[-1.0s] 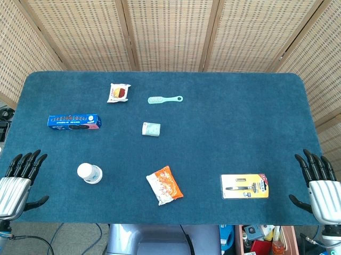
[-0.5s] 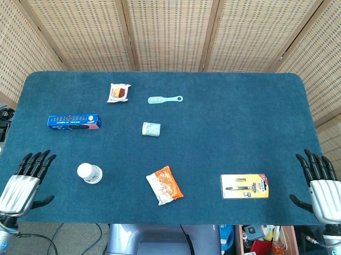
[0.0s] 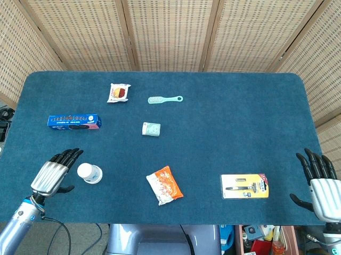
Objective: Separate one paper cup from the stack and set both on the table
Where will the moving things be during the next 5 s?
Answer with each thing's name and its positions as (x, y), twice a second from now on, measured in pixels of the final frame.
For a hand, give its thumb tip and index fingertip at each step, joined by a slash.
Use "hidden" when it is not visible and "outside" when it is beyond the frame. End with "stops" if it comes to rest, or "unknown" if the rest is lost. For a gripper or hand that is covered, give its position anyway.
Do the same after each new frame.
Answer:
stack of white paper cups: (90, 173) (90, 173) (90, 173) (95, 164) (125, 147) (168, 144) (187, 142) (190, 143) stops
single white paper cup: (91, 174) (91, 174) (91, 174) (96, 165) (127, 148) (170, 145) (189, 143) (192, 144) stops
left robot hand: (74, 186)/(83, 151) (85, 181)/(94, 157) (88, 180)/(91, 163) (92, 172)/(90, 155) (117, 152)/(115, 135) (159, 146)/(159, 129) (178, 143)/(177, 129) (181, 144)/(181, 130) (182, 145)/(182, 130) stops
right robot hand: (290, 194)/(297, 154) (290, 194)/(296, 154) (289, 194)/(295, 154) (288, 193)/(293, 152) (274, 177)/(271, 144) (250, 161)/(242, 138) (225, 151)/(216, 135) (212, 150)/(202, 135) (205, 149)/(198, 139) (204, 149)/(194, 140) (204, 149)/(195, 142)

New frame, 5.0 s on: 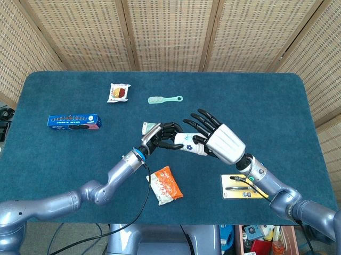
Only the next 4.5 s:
stack of white paper cups: (191, 143) (191, 143) (192, 144) (178, 136) (146, 125) (119, 136) (96, 146) (93, 149) (100, 152) (100, 152)
single white paper cup: (193, 144) (194, 145) (195, 145) (204, 142) (216, 146) (224, 152) (228, 158) (222, 160) hidden (215, 168)
left robot hand: (183, 146)/(183, 132) (184, 147)/(183, 133) (184, 147)/(184, 133) (172, 139)/(170, 126) (139, 129)/(137, 115) (114, 140)/(113, 124) (93, 150)/(93, 133) (88, 155)/(93, 135) (89, 155)/(95, 121) (87, 151)/(89, 127)
right robot hand: (204, 149)/(195, 142) (205, 149)/(196, 143) (206, 150)/(197, 143) (216, 148)/(209, 141) (228, 151)/(221, 146) (224, 158)/(214, 157) (216, 164)/(199, 159) (209, 166)/(189, 160) (207, 161)/(189, 152) (214, 152)/(196, 137)

